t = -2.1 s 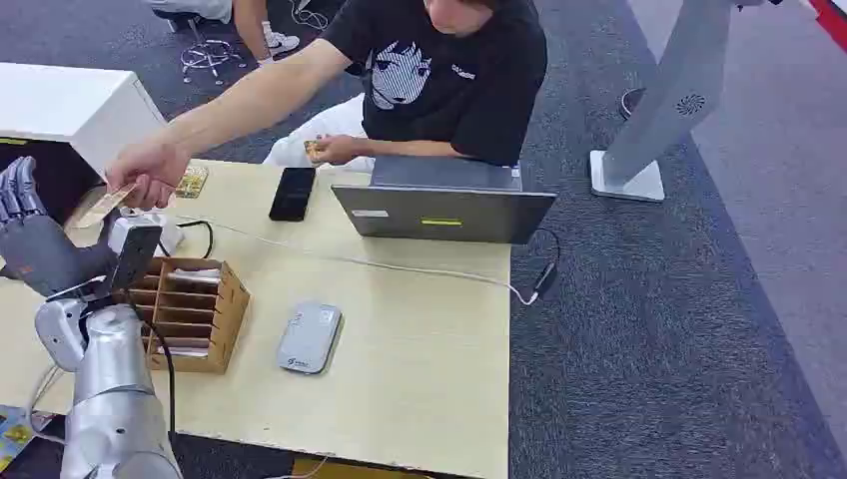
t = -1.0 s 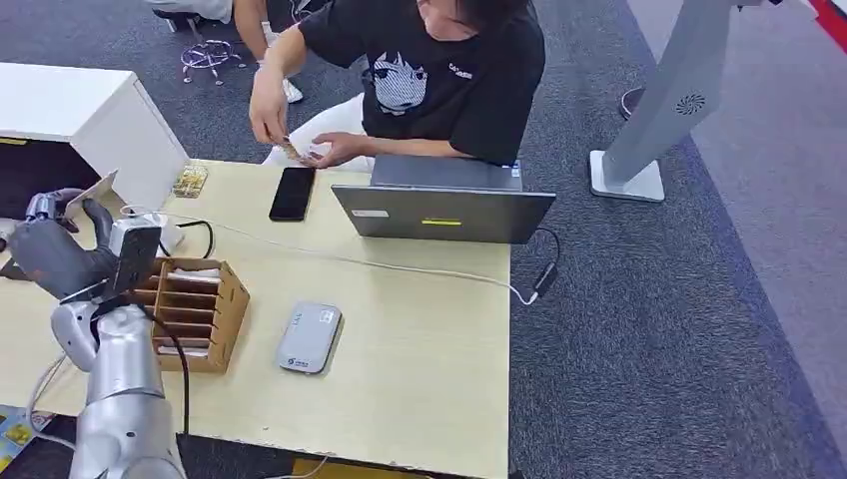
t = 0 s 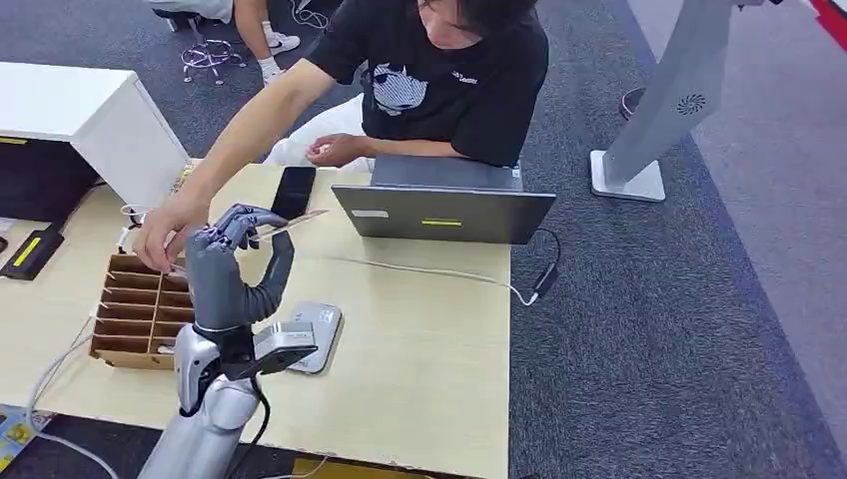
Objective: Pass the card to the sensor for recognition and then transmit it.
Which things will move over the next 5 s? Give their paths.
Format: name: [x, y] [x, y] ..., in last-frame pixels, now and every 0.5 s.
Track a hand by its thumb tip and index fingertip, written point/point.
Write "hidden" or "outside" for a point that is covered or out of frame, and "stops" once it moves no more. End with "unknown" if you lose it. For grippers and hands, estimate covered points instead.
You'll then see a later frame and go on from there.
tan printed card: [288, 224] [292, 233] [294, 258] [271, 288] [265, 299] [264, 307] [268, 313] [274, 321] [285, 336] [281, 333] [267, 316]
robot hand: [281, 234]/[283, 221] [282, 241]/[286, 230] [288, 265]/[292, 254] [265, 294]/[266, 284] [256, 305]/[258, 295] [256, 313]/[258, 302] [262, 318]/[265, 308] [270, 326]/[272, 315] [281, 341]/[283, 329] [277, 337]/[279, 326] [262, 321]/[264, 310]
human hand on the left: [173, 259]/[165, 271] [181, 261]/[175, 277] [177, 270]/[171, 286] [181, 269]/[171, 287] [176, 254]/[171, 264] [173, 252]/[168, 263] [173, 261]/[163, 276] [174, 267]/[161, 286] [176, 267]/[172, 286] [190, 223]/[188, 239] [212, 149]/[209, 160]

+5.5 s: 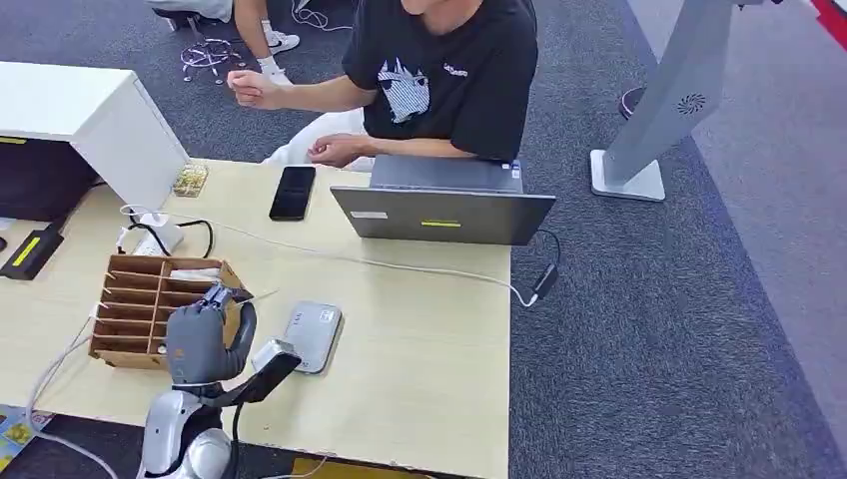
tan printed card: [253, 299] [219, 253] [185, 208] [178, 192] [184, 166] [184, 173] stops
robot hand: [247, 306]/[250, 295] [210, 262]/[213, 251] [173, 218]/[176, 206] [163, 211]/[161, 194] [177, 218]/[111, 159] [234, 232]/[159, 148] [232, 243]/[188, 177] [213, 253]/[205, 215] [196, 261]/[211, 238] [178, 265]/[193, 240] [175, 266]/[191, 242]
human hand on the left: [233, 75]/[229, 82] [203, 129]/[208, 139] [174, 182]/[187, 196] [162, 190]/[176, 201] [181, 161]/[179, 163] [192, 173]/[177, 184] [189, 182]/[172, 192] [183, 187]/[167, 192] [200, 165]/[188, 167] [284, 94]/[280, 95] [291, 76]/[288, 76]
human hand on the right: [312, 148]/[310, 157] [312, 146]/[310, 155] [312, 145]/[310, 153] [308, 140]/[304, 148] [308, 137]/[304, 146] [306, 136]/[302, 144] [305, 136]/[301, 144] [305, 136]/[301, 144] [305, 135]/[301, 143] [304, 127]/[294, 137] [299, 120]/[281, 133]

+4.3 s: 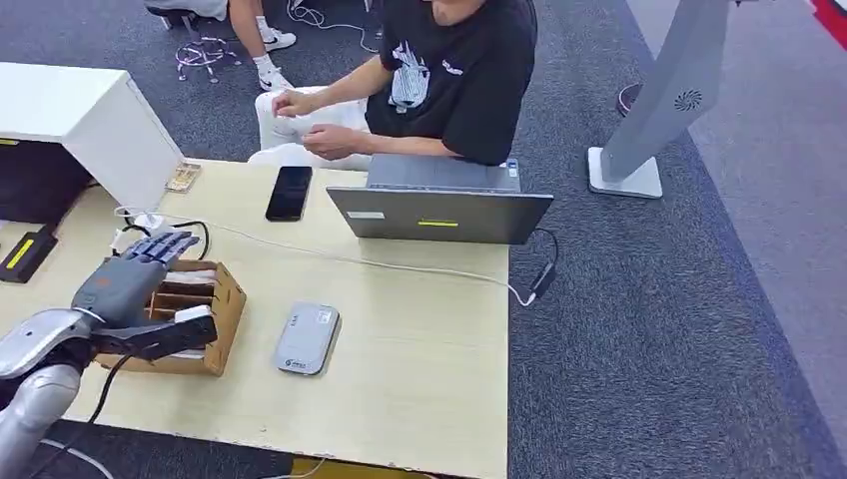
tan printed card: [189, 284] [189, 284] [189, 284] [189, 284] [192, 282] [196, 273] [200, 270] [172, 217] [138, 169] [155, 171] [173, 173]
wooden slotted organizer: [165, 316] [165, 316] [165, 316] [165, 316] [166, 317] [169, 332] [184, 347] stops
robot hand: [181, 265]/[197, 239] [172, 265]/[187, 241] [180, 269]/[197, 245] [185, 279]/[201, 256] [193, 284]/[202, 265] [199, 279]/[199, 262] [203, 278]/[203, 259] [176, 225]/[169, 205] [138, 172]/[134, 155] [133, 177]/[104, 146] [127, 182]/[74, 137]
human hand on the left: [278, 110]/[274, 112] [292, 70]/[290, 69] [290, 86]/[285, 86] [291, 100]/[285, 100] [290, 102]/[284, 102] [291, 107]/[285, 106] [292, 108]/[285, 107] [277, 83]/[274, 79] [176, 175]/[140, 153] [194, 199]/[162, 193] [212, 224]/[184, 232]
human hand on the right: [307, 131]/[302, 140] [299, 122]/[282, 132] [298, 118]/[281, 135] [299, 115]/[283, 132] [298, 114]/[283, 130] [300, 116]/[287, 131] [302, 118]/[290, 132] [299, 124]/[290, 136] stops

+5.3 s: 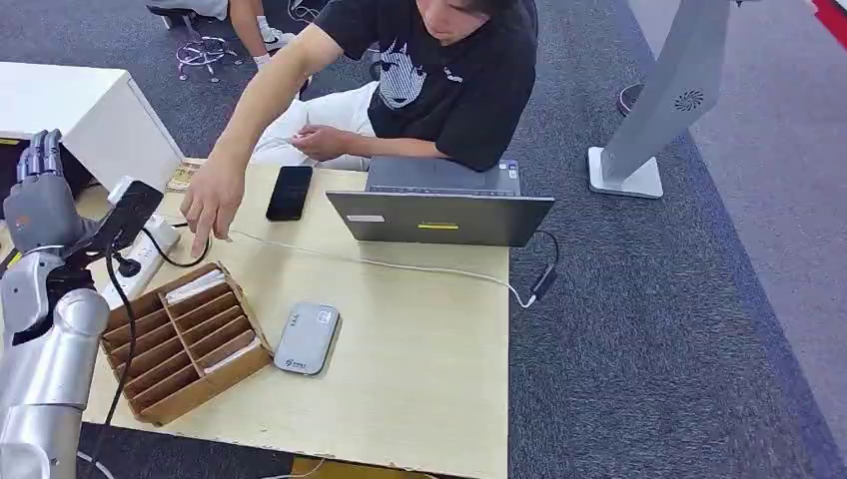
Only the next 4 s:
tan printed card: hidden hidden hidden hidden [224, 250] [218, 180] [188, 176] stops
wooden slotted organizer: [187, 344] [189, 322] [191, 299] [193, 296] stops
human hand on the left: [222, 238]/[197, 255] [228, 242]/[207, 254] [234, 246]/[217, 253] [226, 242]/[215, 251] [218, 238]/[213, 249] [282, 155]/[278, 170] [446, 132]/[449, 150] [457, 135]/[461, 156] [453, 136]/[447, 168]

